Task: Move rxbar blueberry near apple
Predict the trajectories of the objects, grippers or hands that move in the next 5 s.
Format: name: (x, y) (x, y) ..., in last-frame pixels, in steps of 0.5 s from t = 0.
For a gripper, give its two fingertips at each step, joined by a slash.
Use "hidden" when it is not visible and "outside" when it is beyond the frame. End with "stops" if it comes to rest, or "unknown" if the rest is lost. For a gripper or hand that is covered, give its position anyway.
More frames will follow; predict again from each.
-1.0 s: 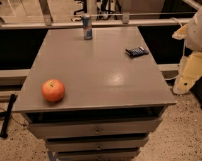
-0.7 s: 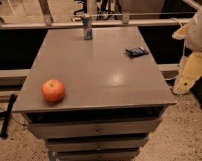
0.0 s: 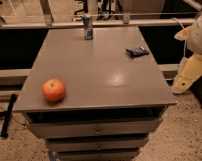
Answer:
dark blue RXBAR blueberry bar: (137, 52) (137, 52) (137, 52) (137, 52) (137, 52) (137, 52) (137, 52) (136, 52) (134, 53) (131, 53) (123, 55)
robot gripper with yellow fingers: (175, 91)/(175, 37) (159, 81)/(167, 35) (148, 72)/(162, 33) (140, 65)/(157, 32) (132, 60)/(151, 33) (129, 60)/(145, 38) (128, 56)/(137, 45) (129, 52)/(133, 47) (128, 52)/(129, 49) (125, 51)/(126, 49) (117, 54)/(119, 51)

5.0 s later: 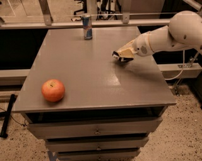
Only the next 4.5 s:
dark blue RXBAR blueberry bar: (123, 55) (114, 61) (107, 65) (99, 69) (90, 75) (84, 80) (84, 84) stops
robot gripper with yellow fingers: (117, 54)/(119, 51) (109, 59)/(110, 56) (102, 63)/(103, 59) (95, 67)/(96, 63) (85, 73)/(86, 69) (77, 79)/(78, 75) (73, 82)/(74, 78) (81, 78)/(82, 74) (94, 75)/(95, 63) (105, 74)/(110, 48)

